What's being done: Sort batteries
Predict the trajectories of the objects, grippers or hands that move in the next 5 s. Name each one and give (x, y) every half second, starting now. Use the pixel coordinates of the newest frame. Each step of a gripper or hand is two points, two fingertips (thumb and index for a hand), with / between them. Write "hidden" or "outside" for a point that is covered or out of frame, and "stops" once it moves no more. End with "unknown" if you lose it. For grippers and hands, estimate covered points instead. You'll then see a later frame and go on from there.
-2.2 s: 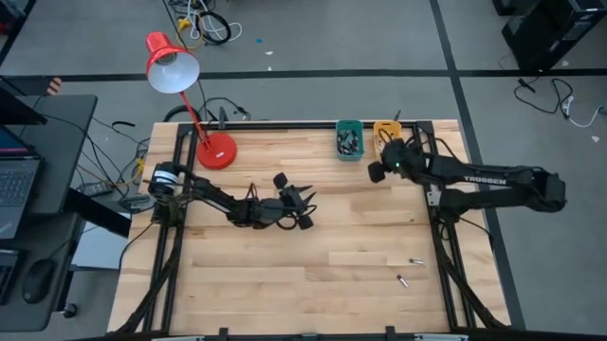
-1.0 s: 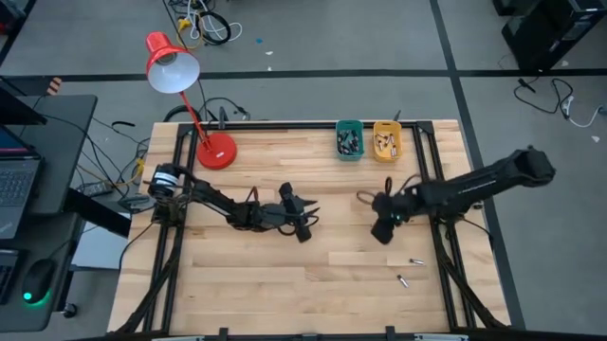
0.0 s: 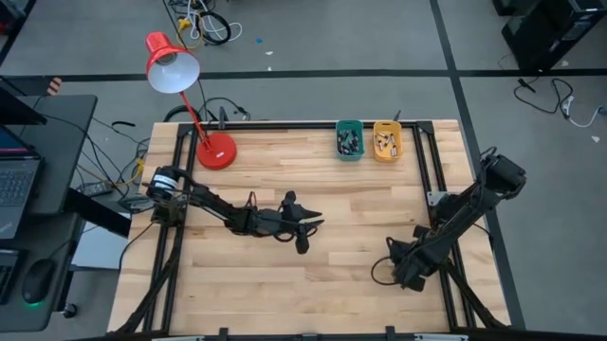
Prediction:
robot's left gripper: (322, 213)/(324, 220) (322, 213)/(324, 219) (321, 213)/(323, 220) (321, 214)/(323, 221) (320, 216)/(322, 222) (316, 222)/(318, 228) (315, 220)/(317, 225) (316, 219)/(318, 225) (316, 223)/(318, 229) (315, 237)/(317, 243) (314, 257)/(314, 263)
robot's right gripper: (415, 265)/(417, 258) (414, 264)/(414, 263) (393, 247)/(393, 246) (387, 165)/(388, 165) (386, 136)/(387, 135) (382, 145)/(388, 142) (379, 150)/(386, 145) (379, 172)/(385, 166) (372, 200)/(377, 193) (376, 226)/(380, 220) (382, 258)/(386, 253)

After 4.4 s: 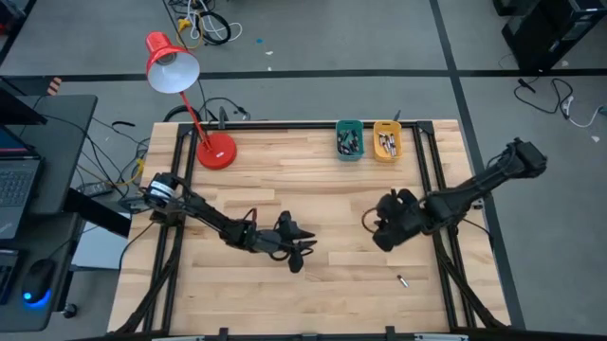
silver battery: (402, 280) hidden hidden hidden hidden hidden hidden hidden hidden (412, 188) (411, 152)
robot's left gripper: (315, 235)/(317, 241) (314, 256)/(315, 262) (315, 252)/(316, 258) (316, 248)/(317, 254) (317, 245)/(318, 251) (317, 245)/(318, 251) (317, 245)/(318, 250) (317, 245)/(318, 250) (318, 242)/(319, 247) (317, 241)/(318, 247) (318, 236)/(319, 241)
robot's right gripper: (375, 223)/(379, 216) (381, 248)/(385, 242) (393, 279)/(396, 274) (402, 282)/(406, 274) (409, 283)/(409, 282) (413, 281)/(417, 271) (420, 279)/(420, 275) (419, 267)/(423, 260) (414, 242)/(420, 232) (413, 248)/(416, 242) (385, 234)/(387, 230)

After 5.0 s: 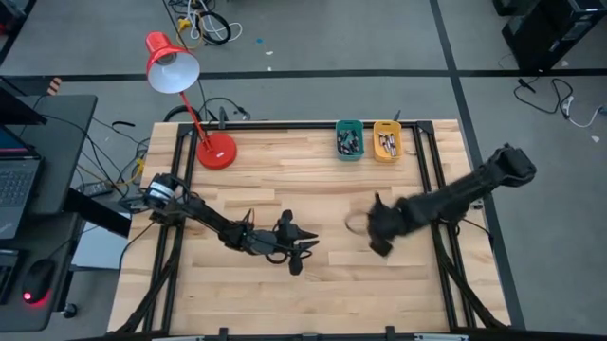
silver battery: (387, 145) hidden hidden hidden hidden hidden hidden (337, 145) stops
yellow basket: (387, 140) (387, 140) (387, 140) (387, 141) (377, 142) (360, 143) (340, 142) stops
green basket: (349, 140) (349, 140) (349, 140) (349, 140) (345, 140) (333, 139) (312, 139) stops
robot's left gripper: (318, 236)/(319, 241) (312, 230)/(313, 235) (312, 220)/(314, 225) (311, 218)/(312, 223) (308, 219)/(309, 224) (305, 212)/(306, 217) (303, 211)/(305, 215) (305, 205)/(306, 209) stops
robot's right gripper: (385, 234)/(387, 230) (370, 147)/(374, 143) (402, 137)/(407, 135) (406, 143)/(410, 141) (393, 149)/(397, 147) (376, 146)/(380, 144) (355, 143)/(358, 142) (391, 136)/(396, 133) (403, 142)/(408, 139) (404, 146)/(409, 142) (403, 149)/(406, 147)

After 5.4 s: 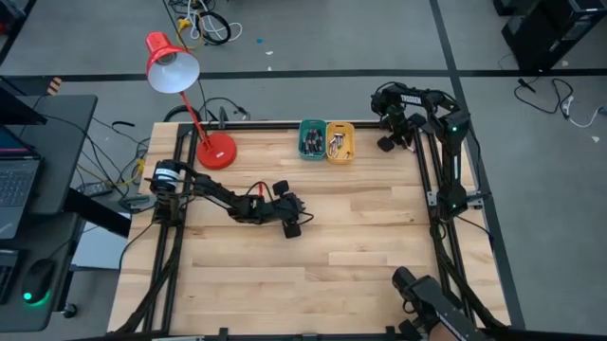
silver battery: (410, 148) (410, 150) (387, 134) (348, 137) hidden hidden hidden (342, 140) stops
robot's left gripper: (304, 202)/(305, 207) (304, 202)/(305, 207) (304, 202)/(305, 207) (305, 204)/(306, 209) (302, 210)/(304, 215) (293, 202)/(294, 207) (282, 185)/(284, 191) (269, 176)/(271, 182) (249, 173)/(251, 178) (246, 179)/(247, 183) (246, 180)/(247, 184)
robot's right gripper: (403, 152)/(406, 150) (404, 151)/(405, 150) (384, 134)/(385, 134) (346, 134)/(347, 133) (335, 139)/(339, 135) (329, 129)/(331, 124) (348, 147)/(348, 146) (360, 174)/(360, 174) (367, 179)/(367, 179) (374, 184)/(374, 184) (372, 188)/(372, 188)

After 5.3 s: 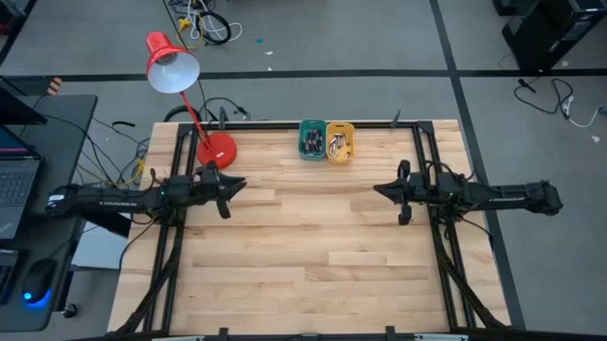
robot's left gripper: (246, 179)/(247, 183) (247, 183)/(247, 184) (242, 186)/(242, 186) (237, 185)/(237, 186) stops
robot's right gripper: (373, 188)/(373, 188) (377, 185)/(377, 185) (377, 191)/(377, 191) (378, 186)/(378, 186) (377, 191)/(377, 191) (376, 197)/(376, 197) (380, 200)/(380, 200) (380, 198)/(380, 198) stops

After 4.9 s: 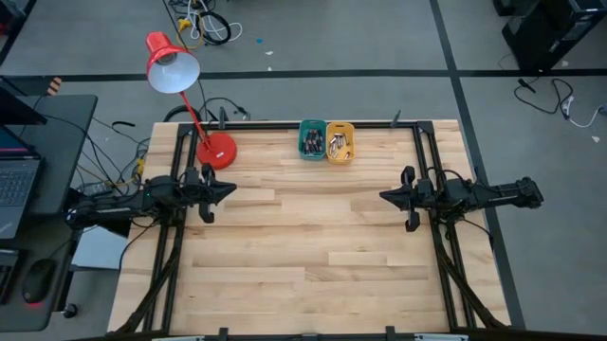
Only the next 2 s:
human hand: outside outside (0, 335)/(4, 319) (6, 314)/(16, 297) (15, 288)/(30, 269)

